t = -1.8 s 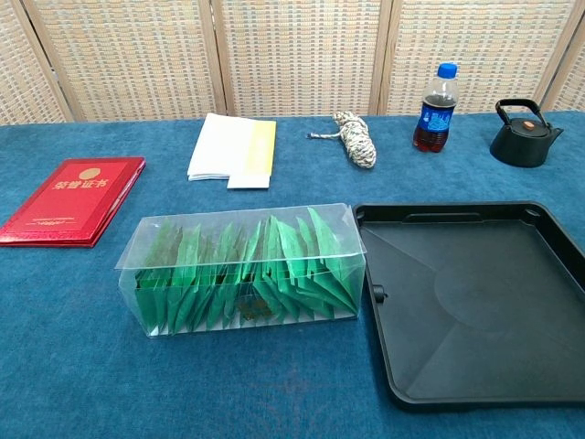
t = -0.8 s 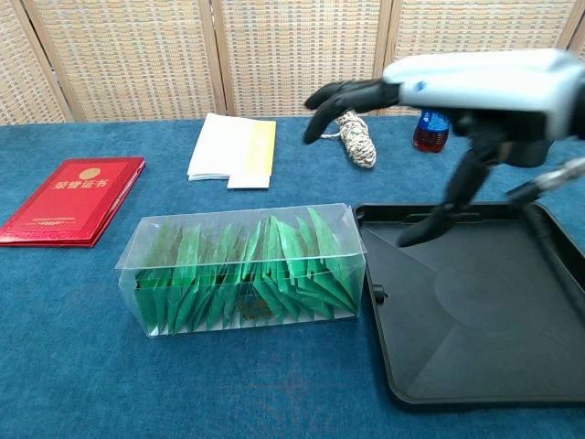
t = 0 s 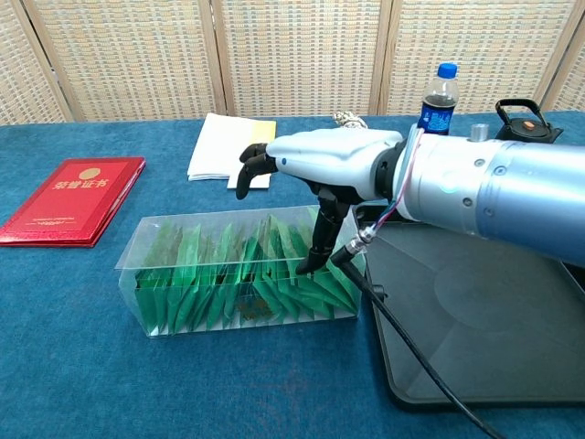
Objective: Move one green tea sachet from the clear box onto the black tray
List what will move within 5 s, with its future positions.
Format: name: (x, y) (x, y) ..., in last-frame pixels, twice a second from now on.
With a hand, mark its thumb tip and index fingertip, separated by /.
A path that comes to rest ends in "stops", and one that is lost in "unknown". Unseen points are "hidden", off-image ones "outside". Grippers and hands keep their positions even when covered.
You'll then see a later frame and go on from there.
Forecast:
clear plastic box with hinged lid: (242, 269) (241, 268) (237, 261) (236, 244) (236, 233) (234, 233) (234, 246) stops
five-fingered robot hand: (298, 271)/(240, 197) (282, 252)/(242, 209) (273, 211)/(246, 195) (278, 168)/(256, 160) (278, 150)/(261, 147) (273, 147)/(266, 160) (276, 164)/(250, 128) (283, 161)/(234, 89) (308, 207)/(267, 170) (323, 243)/(288, 219) (314, 247)/(286, 225)

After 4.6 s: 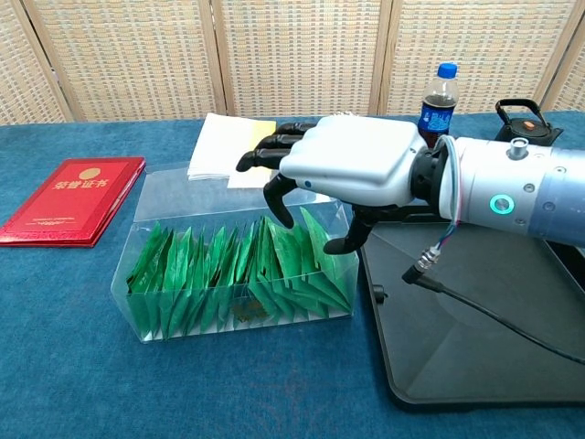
green tea sachet: (324, 250) (324, 250) (324, 250) (324, 250) (324, 250) (326, 251) (327, 251) (326, 244) (322, 212) (377, 170) (430, 191)
five-fingered robot hand: (325, 249)/(291, 226) (312, 246)/(284, 225) (314, 244)/(291, 227) (316, 242)/(297, 228) (314, 238)/(304, 231) (315, 237)/(311, 232) (319, 235)/(316, 231) (321, 225)/(317, 221) (336, 183)/(333, 178) (412, 142)/(406, 137) (473, 158)/(458, 150)

